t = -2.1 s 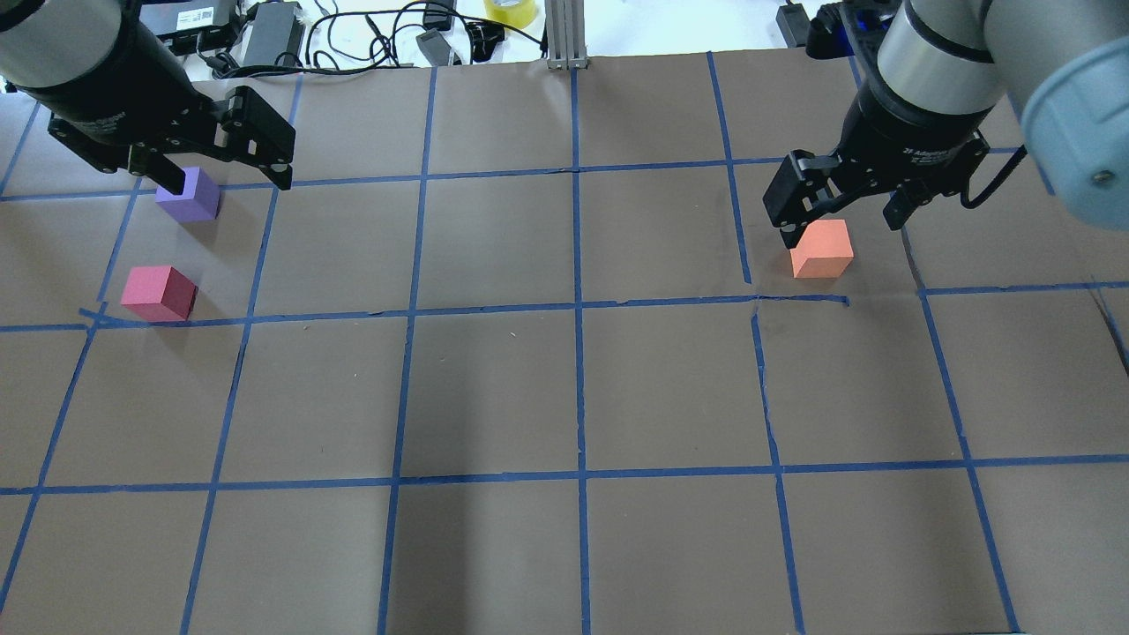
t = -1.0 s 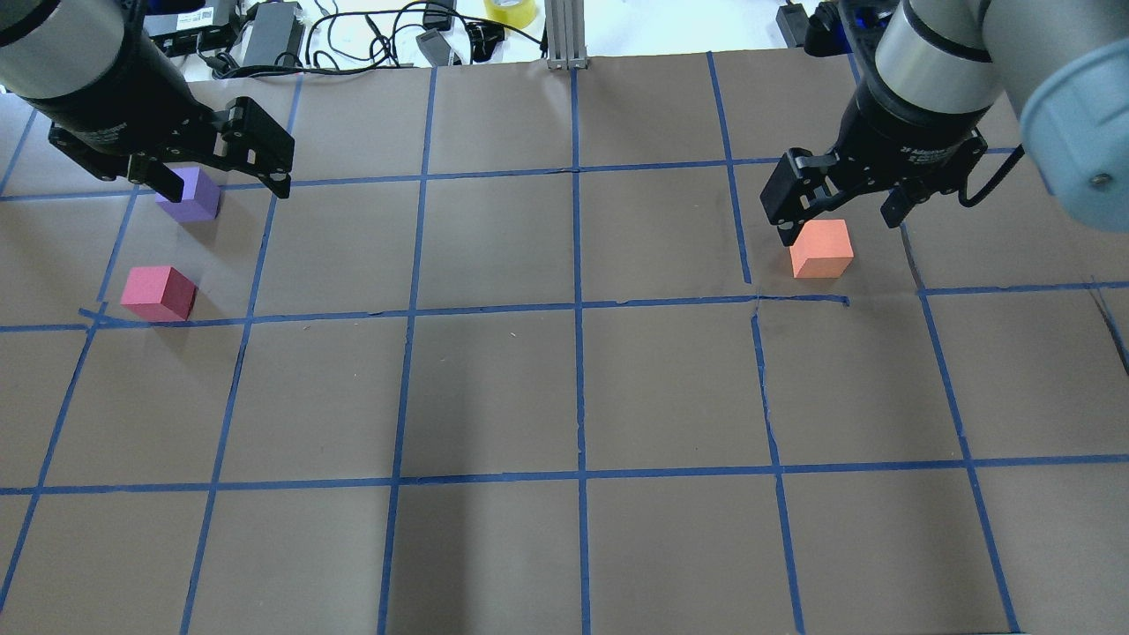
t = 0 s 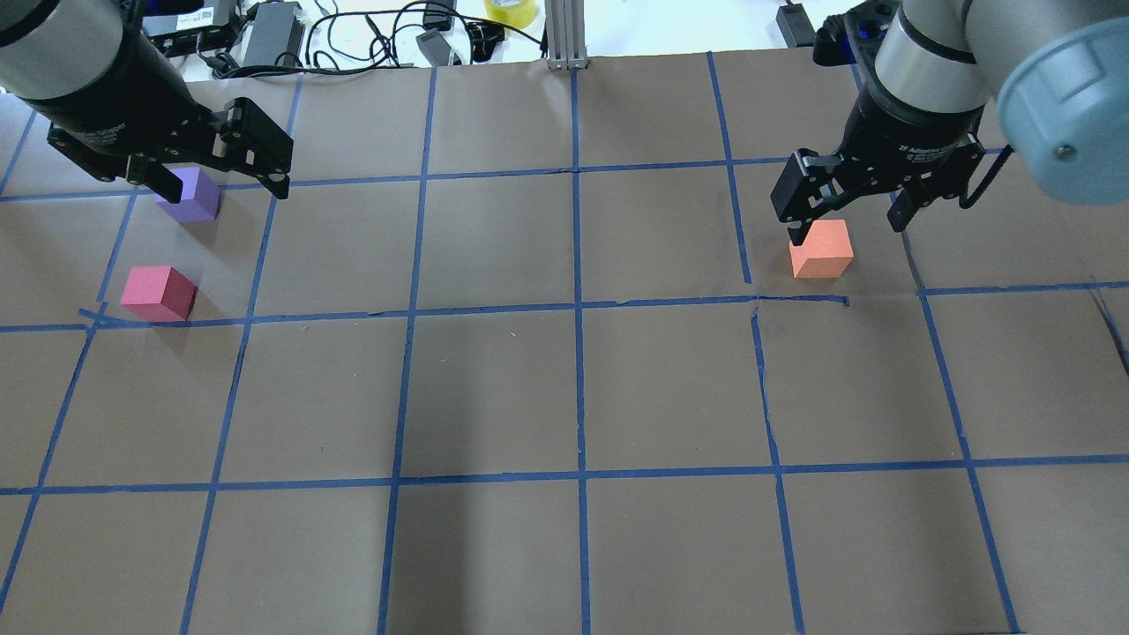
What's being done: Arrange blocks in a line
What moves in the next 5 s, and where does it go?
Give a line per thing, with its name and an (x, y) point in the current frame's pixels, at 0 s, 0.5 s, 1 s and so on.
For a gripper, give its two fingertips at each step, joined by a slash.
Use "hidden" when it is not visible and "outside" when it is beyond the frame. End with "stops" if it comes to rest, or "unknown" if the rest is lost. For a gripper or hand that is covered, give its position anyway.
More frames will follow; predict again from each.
orange block: (820, 249) (820, 249) (820, 249) (820, 249) (820, 249) (820, 249) (814, 231) (708, 208) (602, 219) (546, 240) (537, 247)
robot's right gripper: (798, 236)/(890, 224) (807, 216)/(884, 199) (806, 197)/(872, 180) (805, 211)/(869, 205) (796, 230)/(858, 228) (795, 244)/(849, 243) (796, 233)/(836, 232) (677, 199)/(720, 199) (577, 215)/(617, 212) (529, 240)/(566, 236) (517, 251)/(554, 249)

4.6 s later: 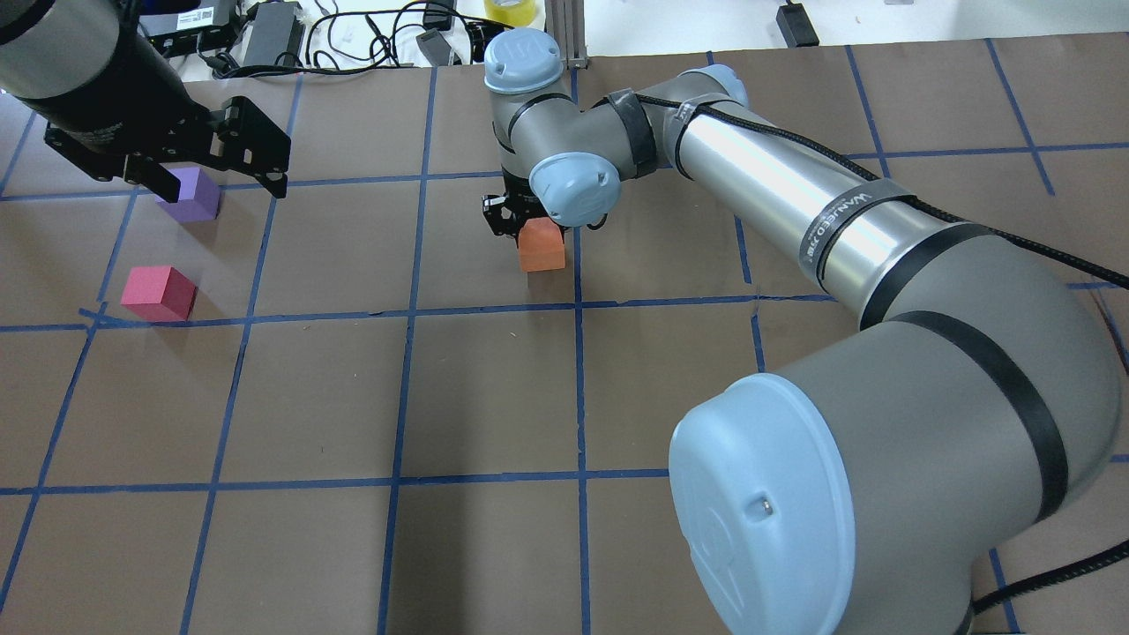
robot's left gripper: (182, 194)/(280, 188) (182, 194)/(280, 188) (182, 194)/(280, 188) (211, 218)/(303, 213) (269, 237)/(348, 231) (336, 215)/(407, 212) (408, 202)/(474, 194) (477, 224)/(539, 216) (500, 248)/(560, 244) (503, 251)/(562, 249) (504, 254)/(552, 254)
robot's right gripper: (526, 242)/(563, 239) (516, 252)/(554, 250) (507, 232)/(568, 229) (587, 164)/(655, 161) (694, 175)/(776, 170) (732, 226)/(819, 223) (735, 232)/(822, 228) (775, 222)/(863, 217) (784, 220)/(874, 216) (790, 213)/(882, 209) (796, 218)/(891, 214)

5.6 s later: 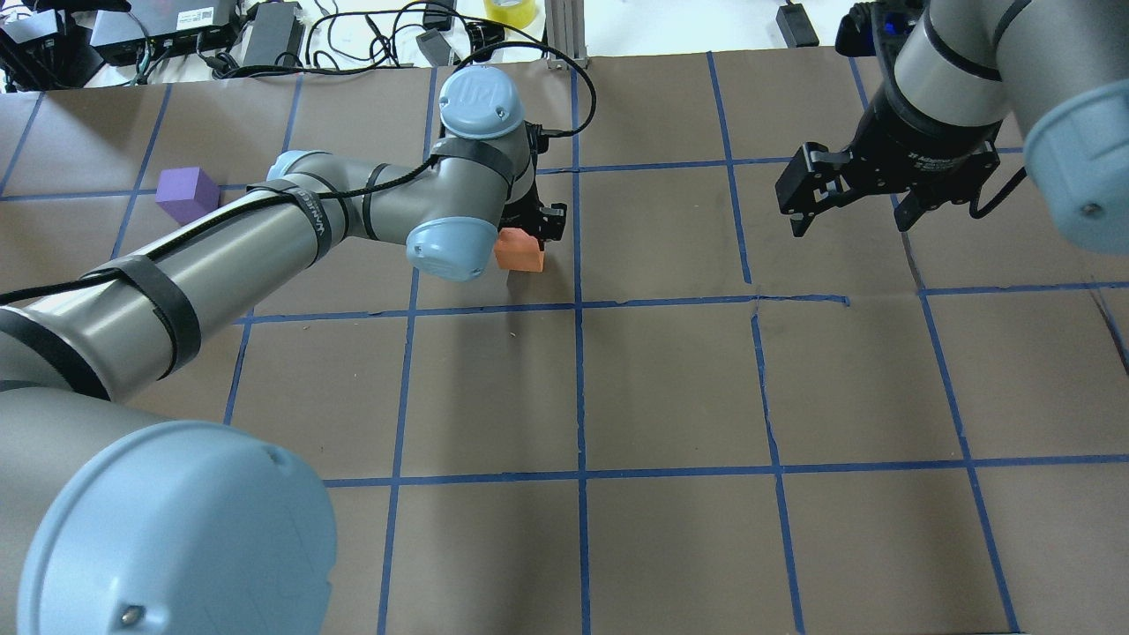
orange block: (519, 245) (409, 221) (301, 206) (205, 213) (154, 220) (147, 219) (158, 222) (165, 230) (171, 237) stops
robot's left gripper: (503, 242)/(538, 244) (410, 216)/(446, 216) (284, 205)/(321, 201) (188, 210)/(226, 208) (129, 221)/(167, 219) (133, 218)/(170, 217) (143, 220)/(178, 221) (155, 232)/(188, 233) (160, 236)/(194, 237) stops

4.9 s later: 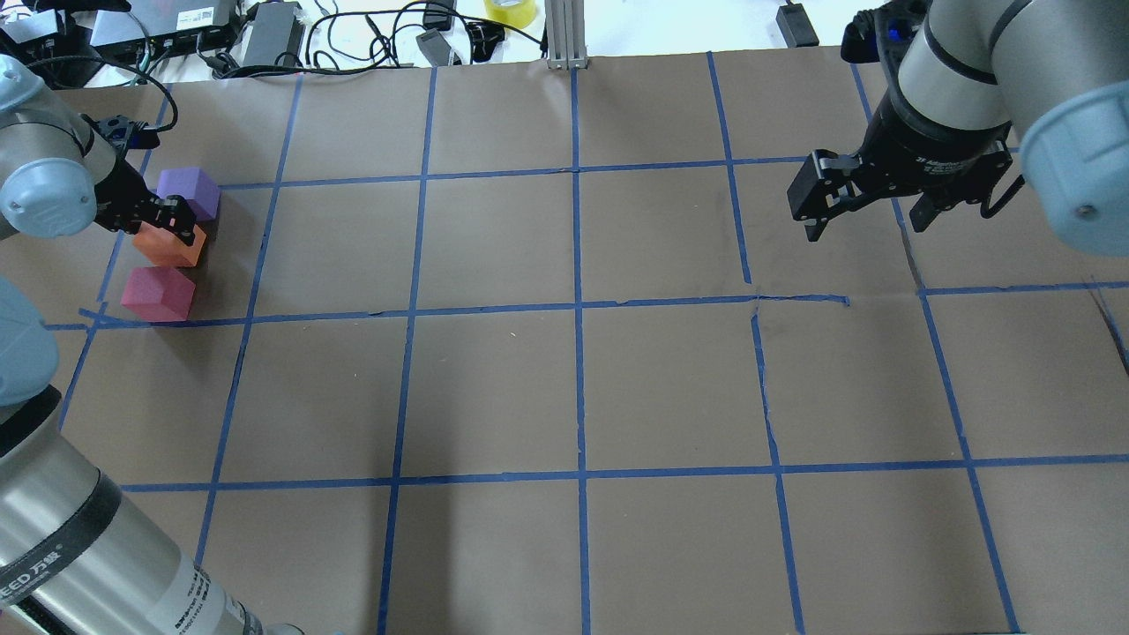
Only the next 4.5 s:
robot's left gripper: (157, 240)/(190, 240) (157, 245)/(197, 245) (141, 240)/(196, 240) (115, 235)/(176, 233) (42, 228)/(115, 224) (13, 220)/(100, 213) (174, 201)/(265, 181) (270, 205)/(362, 192) (268, 204)/(363, 195) (245, 220)/(345, 211)
robot's right gripper: (815, 231)/(912, 223) (815, 231)/(912, 223) (815, 231)/(912, 223) (815, 229)/(912, 221) (815, 230)/(912, 222) (815, 230)/(911, 222) (815, 230)/(911, 222) (815, 231)/(911, 223) (813, 234)/(910, 227) (808, 256)/(904, 249)

